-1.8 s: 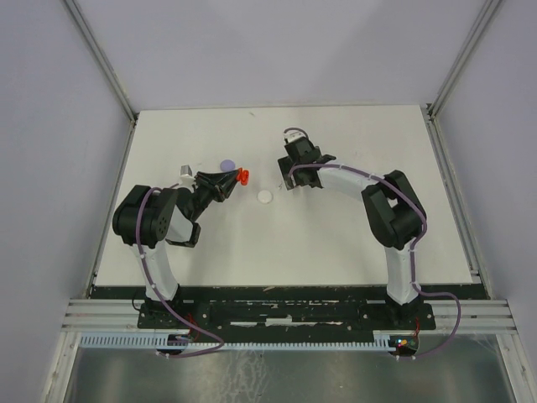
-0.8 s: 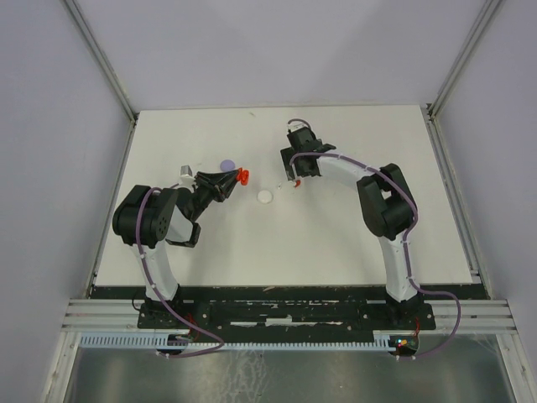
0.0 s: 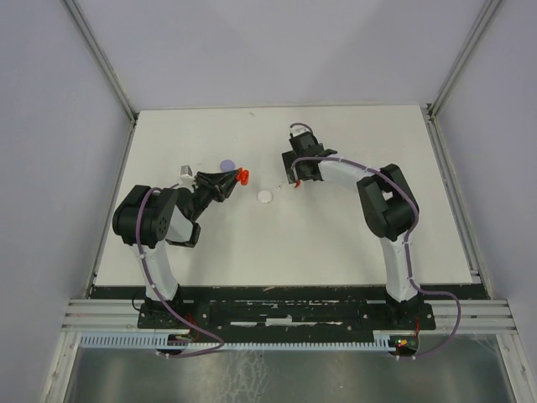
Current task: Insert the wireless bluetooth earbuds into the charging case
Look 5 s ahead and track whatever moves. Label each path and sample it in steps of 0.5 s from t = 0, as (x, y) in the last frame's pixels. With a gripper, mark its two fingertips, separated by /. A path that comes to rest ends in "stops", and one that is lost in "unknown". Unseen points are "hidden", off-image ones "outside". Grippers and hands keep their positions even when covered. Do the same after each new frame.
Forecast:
orange earbud: (297, 184) (299, 189) (300, 193) (295, 197) (293, 201) (294, 201) (295, 201) stops
robot's right gripper: (295, 178)/(318, 172) (297, 182)/(321, 176) (301, 187)/(324, 181) (294, 192)/(317, 184) (299, 195)/(323, 186) (295, 194)/(318, 185) (293, 197)/(316, 188) (293, 198)/(316, 189) (294, 197)/(317, 187) stops

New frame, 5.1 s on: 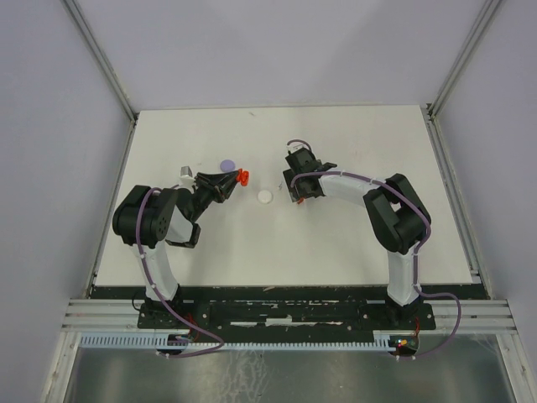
robot's right gripper: (298, 195)/(319, 189) (299, 196)/(313, 191) (301, 197)/(315, 192) (303, 200)/(316, 195) (305, 199)/(312, 197) (304, 200)/(314, 198) (307, 202)/(317, 200) (308, 204)/(317, 201) (305, 203)/(314, 200) stops

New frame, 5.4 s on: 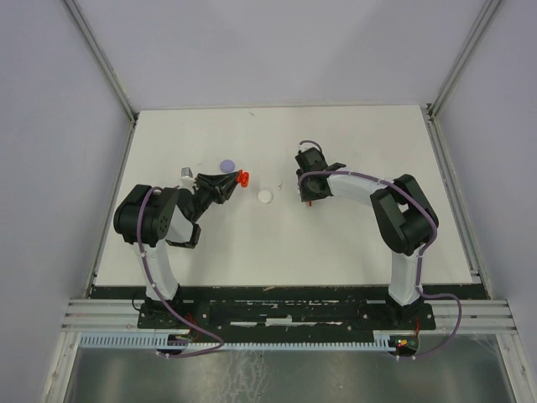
orange charging case: (243, 178) (243, 178) (243, 178) (247, 177) (252, 176) (263, 176) (269, 176) (272, 173) stops
orange earbud: (310, 202) (311, 202) (312, 202) hidden hidden hidden (281, 160) (280, 162) stops
robot's left gripper: (239, 177)/(238, 173) (239, 177)/(238, 173) (239, 177)/(238, 173) (239, 177)/(238, 173) (247, 175)/(246, 172) (261, 174)/(260, 171) (265, 176)/(264, 172) (270, 170)/(269, 167) stops
robot's right gripper: (305, 198)/(313, 197) (307, 198)/(312, 198) (306, 199)/(314, 198) (308, 199)/(313, 198) (309, 183)/(313, 182) (296, 161)/(300, 160) (281, 160)/(284, 157) (276, 165)/(278, 161) stops

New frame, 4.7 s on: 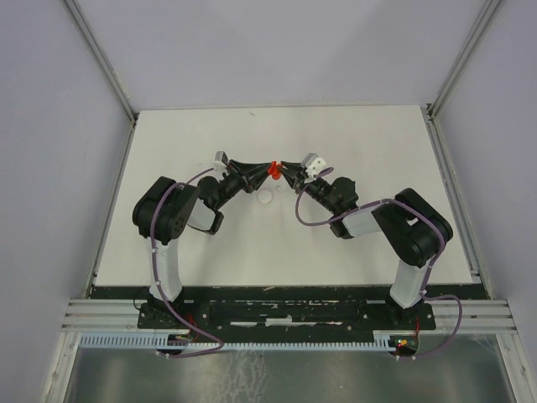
robot's right gripper: (276, 167)/(279, 164) (276, 167)/(279, 164) (276, 167)/(279, 164) (276, 167)/(279, 164) (276, 167)/(279, 164) (277, 168)/(279, 165) (277, 170)/(280, 167) (278, 172)/(280, 169) (278, 174)/(282, 169) (279, 173)/(288, 162) (298, 155)/(323, 146)

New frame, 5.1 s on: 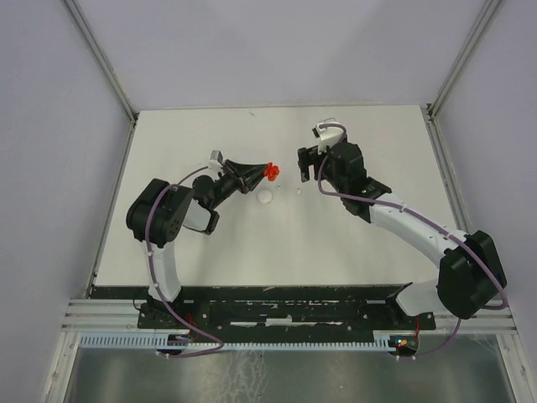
orange charging case: (271, 171) (276, 174) (280, 177) (284, 179) (287, 178) (284, 168) (294, 166) (297, 169) (295, 173) (275, 168) (259, 173)
orange earbud: (275, 170) (280, 173) (283, 175) hidden (290, 176) (287, 167) (296, 165) hidden hidden hidden hidden
robot's left gripper: (268, 169)/(267, 166) (271, 171)/(271, 168) (278, 174)/(278, 170) (282, 175)/(282, 172) (283, 176)/(283, 172) (277, 162)/(277, 159) (288, 164)/(288, 160) (293, 170)/(292, 166) (290, 174)/(290, 170) (269, 168)/(269, 165) (253, 172)/(255, 169)
robot's right gripper: (299, 162)/(325, 152) (296, 192)/(321, 181) (291, 192)/(316, 182) (293, 190)/(318, 181) (299, 182)/(325, 176) (305, 188)/(331, 181) (293, 182)/(317, 173) (291, 180)/(316, 170) (299, 179)/(324, 171) (314, 171)/(342, 167) (311, 177)/(338, 172)

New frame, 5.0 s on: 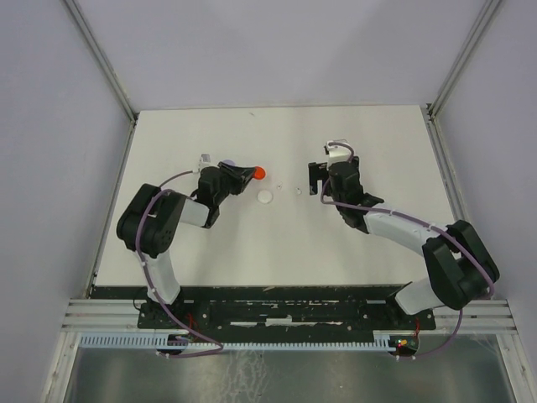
white charging case: (265, 196) (265, 196) (265, 196) (265, 196) (265, 196) hidden hidden hidden (289, 201) stops
robot's left gripper: (253, 173)/(254, 169) (254, 175)/(257, 172) (249, 179)/(253, 172) (235, 185)/(240, 176) (227, 188)/(230, 181) (227, 186)/(229, 180) (229, 185)/(232, 179) (255, 181)/(258, 177) (277, 185)/(280, 180) (279, 194)/(283, 190) (285, 196)/(288, 192)
robot's right gripper: (313, 177)/(341, 172) (294, 186)/(319, 178) (267, 201)/(288, 189) (259, 207)/(280, 194) (257, 206)/(276, 194) (257, 205)/(274, 194) (265, 202)/(276, 195) (289, 201)/(299, 193) (286, 209)/(294, 200) stops

